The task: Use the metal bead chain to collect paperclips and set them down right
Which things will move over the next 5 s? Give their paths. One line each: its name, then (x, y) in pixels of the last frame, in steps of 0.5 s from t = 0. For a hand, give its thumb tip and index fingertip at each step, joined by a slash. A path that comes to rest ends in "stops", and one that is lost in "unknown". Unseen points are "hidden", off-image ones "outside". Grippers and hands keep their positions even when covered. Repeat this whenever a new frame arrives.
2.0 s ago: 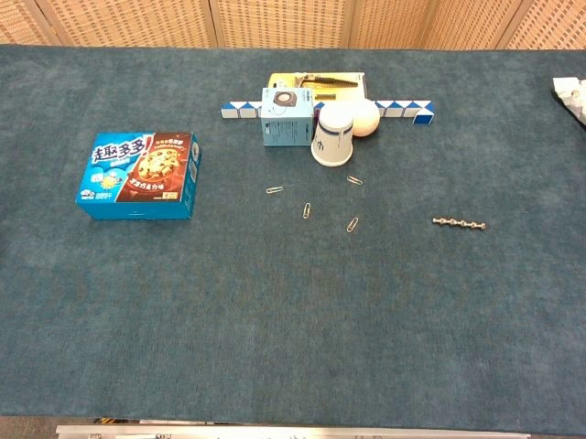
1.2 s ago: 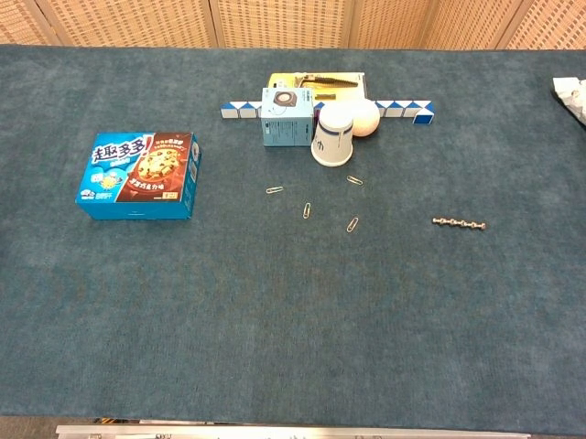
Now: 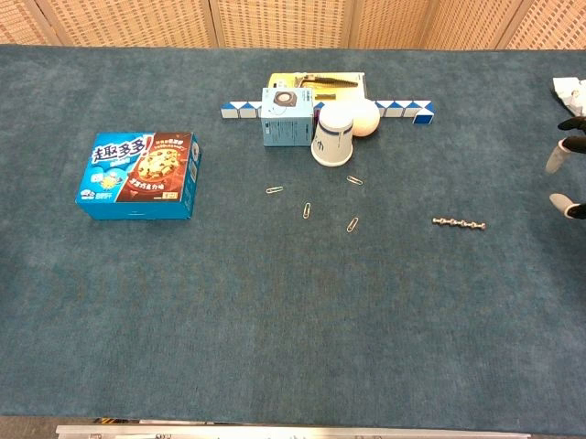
five-fingered robot hand: (552, 197)/(549, 170) (514, 206)/(509, 180) (483, 217)/(478, 193) (463, 222)/(456, 201) (452, 226)/(445, 207) (443, 228)/(437, 211) (441, 229)/(435, 212) (442, 229)/(435, 214) (442, 227)/(437, 217) (441, 225)/(436, 216) (437, 220)/(433, 212)

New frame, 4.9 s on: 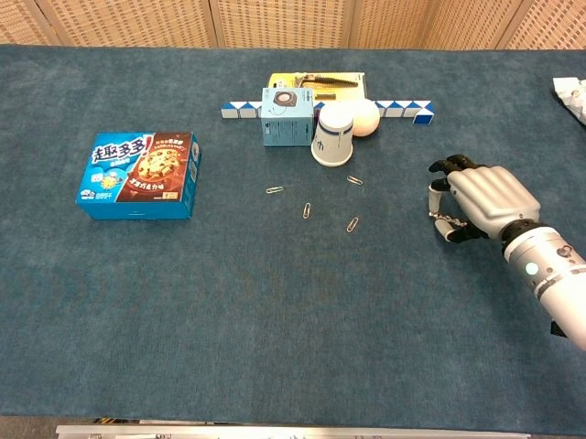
metal bead chain: (452, 221) (441, 222) (434, 219) (427, 213) (413, 201) (381, 201) (355, 203) (335, 201) (316, 195) (300, 194) (293, 196)
metal paperclip: (353, 224) (353, 224) (353, 224) (353, 224) (353, 224) (353, 224) (353, 224) (340, 223) (321, 217) (308, 213) (302, 216)
five-fingered robot hand: (438, 221)/(433, 213) (435, 217)/(430, 208) (431, 213)/(426, 204) (425, 207)/(421, 196) (411, 195)/(405, 184) (377, 193)/(370, 183) (351, 194)/(344, 185) (331, 194)/(323, 185) (312, 188)/(304, 179) (294, 187)/(287, 178) (287, 189)/(280, 181)

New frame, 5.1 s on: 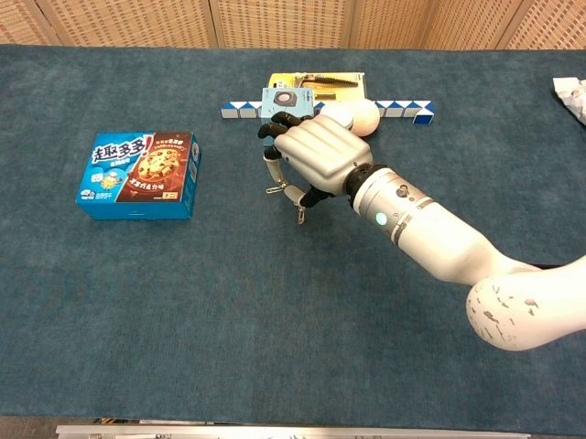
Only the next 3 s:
metal bead chain: (292, 196) (344, 189) (426, 186) (475, 188) (466, 198) stops
metal paperclip: (301, 217) (351, 211) (428, 209) (476, 211) (491, 204) stops
metal paperclip: (300, 216) (351, 210) (428, 209) (476, 211) (491, 204) stops
five-fingered robot hand: (287, 189)/(279, 181) (340, 183)/(332, 173) (424, 179)/(418, 167) (472, 182)/(469, 171) (515, 179)/(505, 85) outside outside

